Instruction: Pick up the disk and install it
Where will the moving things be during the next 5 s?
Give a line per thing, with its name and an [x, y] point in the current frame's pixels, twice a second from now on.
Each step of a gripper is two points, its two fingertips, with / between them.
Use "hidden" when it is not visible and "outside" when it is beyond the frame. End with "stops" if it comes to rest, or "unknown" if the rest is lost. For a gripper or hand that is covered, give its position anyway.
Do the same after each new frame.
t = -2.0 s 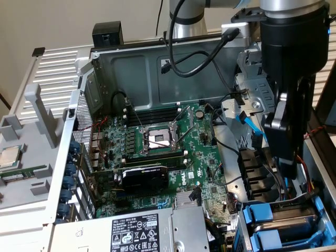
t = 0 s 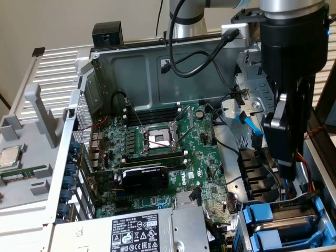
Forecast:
black robot gripper: [288, 179]/[284, 162] [289, 174]/[285, 157] [290, 169]/[286, 152] [291, 164]/[287, 147] [293, 159]/[288, 142] [294, 153]/[289, 136] [296, 148]/[290, 130] [297, 142]/[292, 125] [300, 142]/[294, 124] stops

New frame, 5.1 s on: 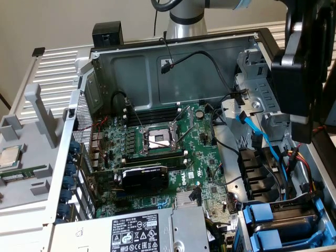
black robot gripper: [302, 142]/[297, 124] [302, 142]/[297, 124] [302, 142]/[297, 124] [302, 142]/[296, 123] [300, 140]/[295, 120] [299, 138]/[293, 117] [298, 136]/[292, 114] [296, 134]/[290, 111] [298, 132]/[291, 109] [300, 131]/[291, 107] [302, 129]/[292, 106]

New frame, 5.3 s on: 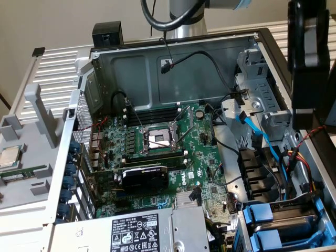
black robot gripper: [303, 129]/[293, 105] [304, 131]/[294, 107] [306, 134]/[294, 108] [308, 136]/[295, 110] [309, 143]/[295, 115] [310, 151]/[295, 123] [311, 159]/[295, 131] [312, 167]/[296, 139] [311, 169]/[294, 140] [309, 171]/[292, 142] [308, 180]/[290, 150]

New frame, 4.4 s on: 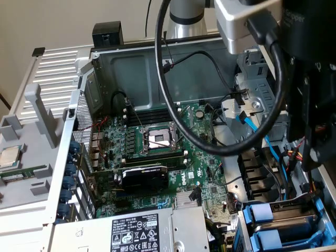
black robot gripper: [310, 170]/[292, 141] [308, 178]/[291, 148] [306, 187]/[289, 156] [304, 196]/[287, 164] [304, 202]/[286, 169] [306, 204]/[288, 171] [309, 207]/[292, 173] [313, 211]/[295, 177] [317, 217]/[298, 181] [320, 220]/[302, 185] [321, 223]/[304, 189]

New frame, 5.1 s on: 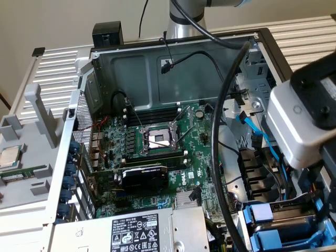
black robot gripper: [321, 224]/[304, 189] [319, 226]/[302, 191] [317, 227]/[300, 192] [316, 227]/[299, 192] [315, 227]/[297, 191] [314, 226]/[296, 190] [313, 226]/[296, 190] [313, 225]/[295, 188] [313, 222]/[294, 183] [313, 219]/[293, 179] [312, 216]/[292, 176]

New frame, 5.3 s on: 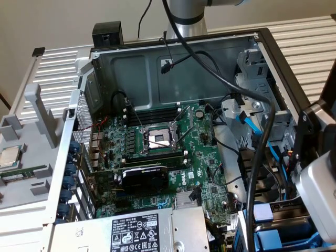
black robot gripper: [311, 215]/[291, 174] [312, 218]/[292, 178] [313, 227]/[293, 190] [315, 224]/[296, 187] [315, 223]/[296, 186] stops

